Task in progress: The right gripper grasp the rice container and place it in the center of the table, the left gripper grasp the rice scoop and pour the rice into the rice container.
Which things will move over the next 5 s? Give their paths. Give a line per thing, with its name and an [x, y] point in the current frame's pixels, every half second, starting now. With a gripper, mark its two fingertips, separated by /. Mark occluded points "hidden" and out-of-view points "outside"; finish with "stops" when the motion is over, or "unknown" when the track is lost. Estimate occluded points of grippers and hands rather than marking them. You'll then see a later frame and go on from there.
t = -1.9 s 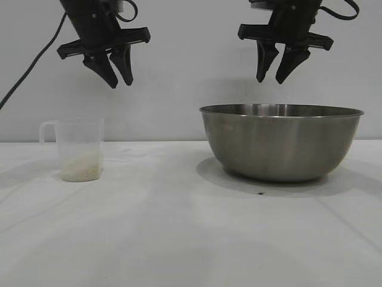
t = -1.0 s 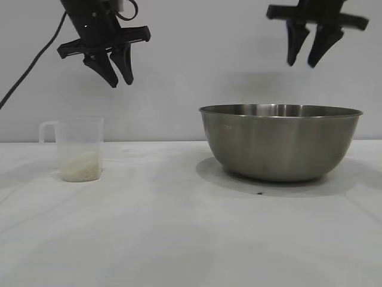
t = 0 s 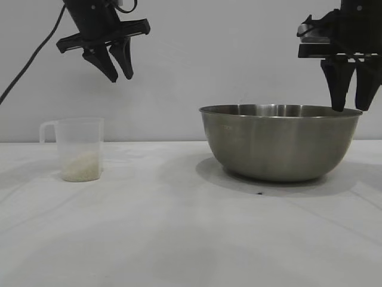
stainless steel bowl: [281, 141] [250, 147] [198, 160] [216, 172] [222, 176] stops
left gripper: [114, 81]/[130, 78] [111, 81]/[127, 79] [110, 74]/[125, 72] [109, 75]/[124, 72] [108, 76]/[123, 73] [104, 74]/[120, 71] [102, 73]/[118, 71] [102, 72]/[118, 69] [103, 71]/[118, 69] [99, 62]/[115, 60] [93, 26]/[110, 25]
right gripper: [338, 111]/[362, 111] [313, 129]/[323, 128] [272, 141]/[281, 139] [298, 156]/[307, 153] [287, 150]/[306, 147] [255, 54]/[280, 54] [267, 11]/[293, 12] outside outside outside outside

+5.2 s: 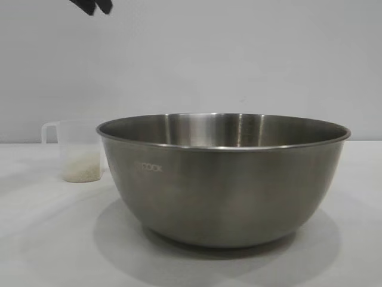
clear plastic measuring cup: [78, 149] [78, 149] [78, 149] [78, 149] [78, 149] [78, 149] [78, 150] [88, 106] [118, 55] [168, 57] [199, 79]
left gripper: [91, 15]/[108, 14] [59, 63]/[68, 55] [28, 112]/[29, 97] [34, 155]/[28, 141] [57, 162]/[41, 148] [67, 152]/[56, 144] [73, 141]/[67, 138] [81, 96]/[79, 86] [109, 45]/[111, 29] [178, 26]/[178, 15] [223, 39]/[223, 29]

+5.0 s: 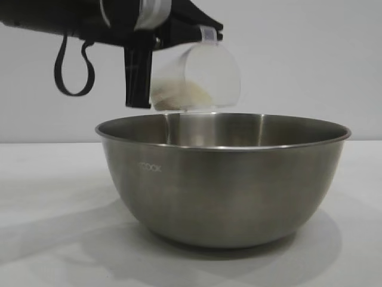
clear plastic measuring cup: [199, 77] [198, 98] [200, 114] [212, 109] [218, 99] [219, 91] [188, 52] [127, 59] [105, 116] [86, 154] [86, 154]
left gripper: [222, 37]/[223, 27] [228, 65]/[232, 55] [237, 86]/[243, 77] [253, 83]/[259, 74] [259, 69]/[265, 59] [248, 57]/[251, 48] [192, 31]/[190, 26] [129, 43]/[125, 40] [110, 103]/[105, 100] [63, 161]/[44, 145] [34, 155]/[18, 137]

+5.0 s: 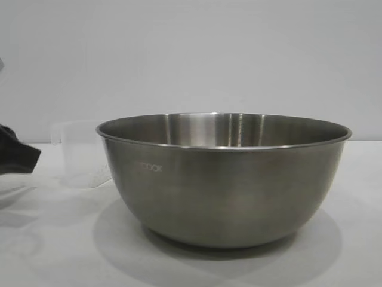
left gripper: [37, 161]/[19, 143] [7, 83]/[0, 75] outside outside outside outside outside outside outside outside outside

